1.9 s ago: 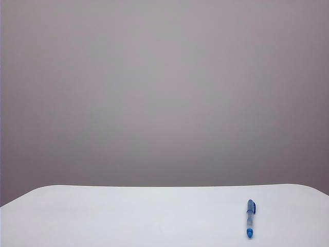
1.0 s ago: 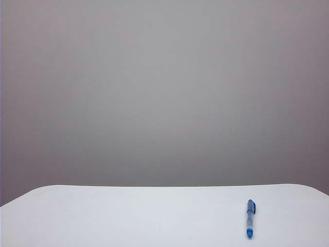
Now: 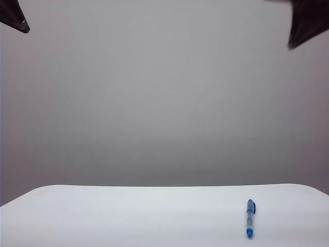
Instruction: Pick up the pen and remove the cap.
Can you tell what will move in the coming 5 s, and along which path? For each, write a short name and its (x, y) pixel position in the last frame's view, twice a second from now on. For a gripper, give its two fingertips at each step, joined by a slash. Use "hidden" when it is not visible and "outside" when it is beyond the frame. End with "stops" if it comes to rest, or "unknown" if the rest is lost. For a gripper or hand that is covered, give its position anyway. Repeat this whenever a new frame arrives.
blue pen: (250, 219) (250, 219) (250, 219) (250, 219) (252, 219) (260, 222) (249, 212) (222, 157) hidden hidden hidden
clear blue pen cap: (251, 207) (251, 207) (251, 207) (251, 207) (253, 207) (258, 209) (243, 200) (214, 148) hidden hidden hidden
robot's left gripper: (27, 31)/(27, 31) (69, 63)/(69, 63) (74, 72)/(87, 69) (73, 75)/(84, 72) (73, 75)/(84, 72) (73, 75)/(84, 72) (73, 74)/(84, 71) (92, 55)/(102, 51) outside outside outside
robot's right gripper: (285, 47)/(286, 47) (251, 119)/(268, 120) (237, 168)/(281, 174) (237, 210)/(282, 214) (238, 216)/(282, 221) (253, 218)/(266, 220) (250, 219)/(254, 219) (212, 144)/(215, 145) outside outside outside

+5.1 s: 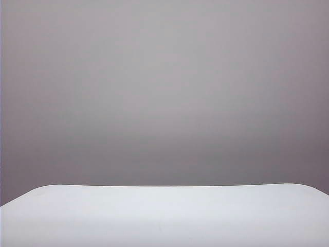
blue pen: hidden hidden hidden hidden hidden hidden hidden (165, 10) (208, 82) (258, 182) (266, 202)
clear blue pen cap: hidden hidden hidden hidden hidden hidden hidden hidden hidden (78, 180) (77, 218)
robot's left gripper: outside outside outside outside outside outside outside outside (94, 67)/(97, 66) (83, 197)/(86, 196) (78, 214)/(81, 215)
robot's right gripper: outside outside outside outside outside outside outside outside (209, 75)/(212, 77) (253, 196)/(256, 196) (264, 214)/(267, 213)

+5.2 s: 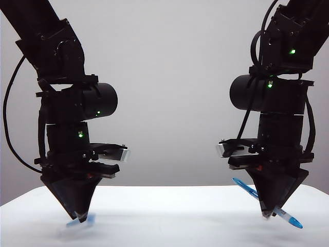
blue pen: (267, 203) (270, 228) (273, 230) stops
clear blue pen cap: (77, 226) (88, 234) stops
robot's left gripper: (75, 217)/(82, 220) (69, 219)/(84, 225) (60, 175)/(82, 180) (23, 64)/(49, 63) outside outside outside outside outside outside outside
robot's right gripper: (263, 212)/(267, 212) (255, 212)/(272, 209) (235, 153)/(256, 156) (274, 46)/(291, 50) outside outside outside outside outside outside outside

